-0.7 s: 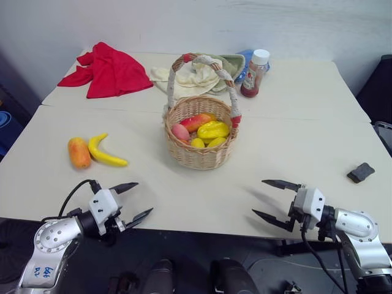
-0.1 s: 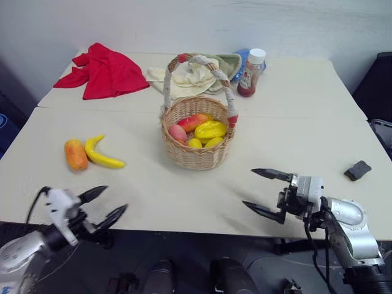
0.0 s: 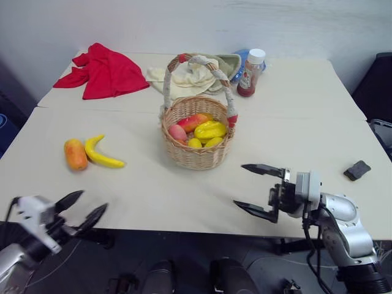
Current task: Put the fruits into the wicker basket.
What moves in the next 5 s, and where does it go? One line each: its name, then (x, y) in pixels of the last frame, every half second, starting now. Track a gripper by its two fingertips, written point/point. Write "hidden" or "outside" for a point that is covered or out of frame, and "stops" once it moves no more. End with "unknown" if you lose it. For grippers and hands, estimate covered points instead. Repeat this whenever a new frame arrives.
orange-yellow mango: (76, 154) (76, 154) (68, 156) (56, 154) (98, 138) (181, 119) (197, 125) (199, 125) (194, 125) (198, 125) (202, 125)
yellow banana: (100, 155) (100, 155) (96, 157) (97, 156) (100, 154) (103, 155) (100, 155) (101, 154) (96, 156) (130, 133) (164, 111)
left gripper: (84, 190)/(108, 203) (77, 166)/(86, 173) (76, 152)/(76, 157) (62, 148)/(61, 153) (99, 129)/(102, 139) (171, 100)/(183, 117) (119, 118)/(139, 130) (46, 155)/(62, 159) (85, 146)/(85, 151) (124, 122)/(129, 127) (164, 97)/(172, 104)
right gripper: (241, 166)/(233, 200) (233, 158)/(222, 192) (230, 153)/(217, 187) (237, 154)/(222, 187) (257, 147)/(237, 176) (278, 136)/(251, 159) (255, 140)/(232, 168) (228, 147)/(213, 181) (229, 146)/(214, 179) (241, 146)/(224, 177) (254, 146)/(233, 175)

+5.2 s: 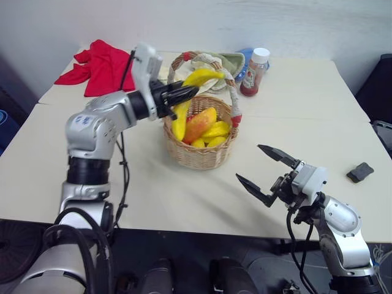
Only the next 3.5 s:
orange-yellow mango: (200, 125) (195, 126) (188, 127) (200, 124) (239, 113) (278, 110) (285, 113) (290, 116)
yellow banana: (189, 97) (190, 110) (178, 118) (190, 114) (230, 100) (272, 95) (284, 100) (293, 104)
wicker basket with handle: (202, 119) (200, 120) (194, 119) (208, 117) (250, 105) (291, 102) (295, 108) (299, 112)
left gripper: (189, 83)/(199, 88) (185, 98)/(193, 105) (147, 110)/(158, 128) (133, 143)/(141, 171) (146, 141)/(152, 170) (153, 141)/(160, 168) (142, 151)/(151, 176) (127, 163)/(138, 187)
right gripper: (257, 145)/(235, 173) (262, 142)/(238, 169) (258, 117)/(237, 138) (234, 109)/(224, 126) (280, 108)/(273, 116) (325, 112)/(317, 116) (350, 121)/(330, 135) (342, 151)/(318, 178)

